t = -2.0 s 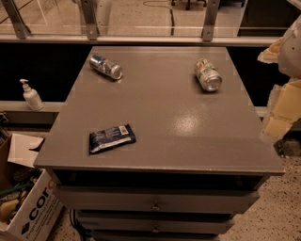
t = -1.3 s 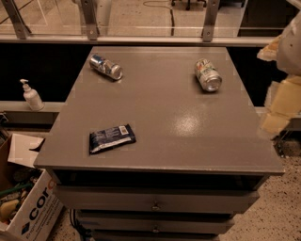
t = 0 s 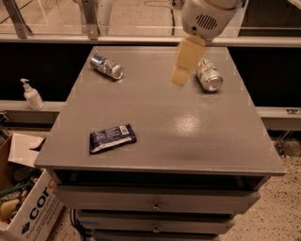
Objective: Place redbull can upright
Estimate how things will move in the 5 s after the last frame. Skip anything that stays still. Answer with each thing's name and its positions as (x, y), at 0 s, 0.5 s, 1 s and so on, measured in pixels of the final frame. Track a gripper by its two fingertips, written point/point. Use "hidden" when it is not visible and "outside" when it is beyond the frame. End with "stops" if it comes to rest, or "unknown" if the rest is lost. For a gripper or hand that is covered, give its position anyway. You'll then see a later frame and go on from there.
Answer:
robot gripper: (175, 88)/(185, 67) (167, 87)/(179, 65) (158, 85)/(172, 64) (148, 83)/(163, 62) (133, 80)/(150, 59) (123, 80)/(140, 59) (112, 81)/(131, 59) (106, 80)/(126, 59) (100, 80)/(120, 58) (93, 80)/(114, 58) (89, 80)/(111, 56)

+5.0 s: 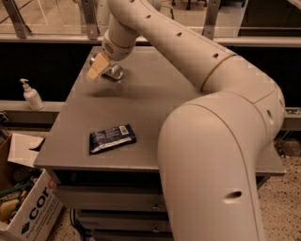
blue and silver Red Bull can: (106, 67) (106, 67) (106, 67) (105, 66) (104, 66) (106, 64) (113, 61) (118, 59) (121, 57) (120, 59) (121, 62)
robot gripper: (89, 80)/(111, 56) (91, 82)/(116, 57) (94, 83)/(119, 58) (97, 81)/(116, 61) (100, 79)/(112, 64) (104, 76)/(111, 64) (109, 72)/(115, 61) (112, 68)/(118, 58) (114, 66)/(120, 55) (113, 68)/(119, 58) (113, 71)/(120, 60)

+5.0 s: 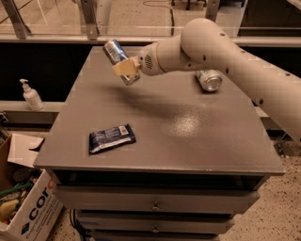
blue and silver Red Bull can: (121, 62) (125, 64) (126, 64) (130, 68) (137, 71) (144, 71) (150, 71) (152, 72) (156, 79) (159, 85) (162, 89)
robot gripper: (113, 71)/(120, 60) (117, 73)/(124, 63) (118, 74)/(127, 64) (121, 78)/(131, 68) (127, 80)/(139, 71) (134, 80)/(148, 71) (140, 80)/(156, 71) (143, 81)/(159, 72) (146, 88)/(162, 78) (150, 95)/(166, 84) (153, 100)/(168, 87)

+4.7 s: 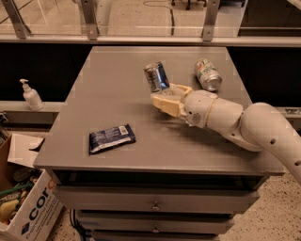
blue and silver Red Bull can: (160, 88) (162, 90) (165, 92) (166, 94) (166, 94) (169, 94) (172, 95) (174, 95) (173, 95) (183, 98) (185, 99)
robot gripper: (151, 97)/(167, 86) (154, 101)/(169, 88) (157, 105)/(172, 90) (159, 107)/(173, 92) (159, 107)/(173, 92) (161, 108)/(176, 93) (163, 108)/(178, 93) (165, 109)/(180, 94) (165, 109)/(180, 94) (168, 113)/(184, 96) (173, 120)/(194, 97)

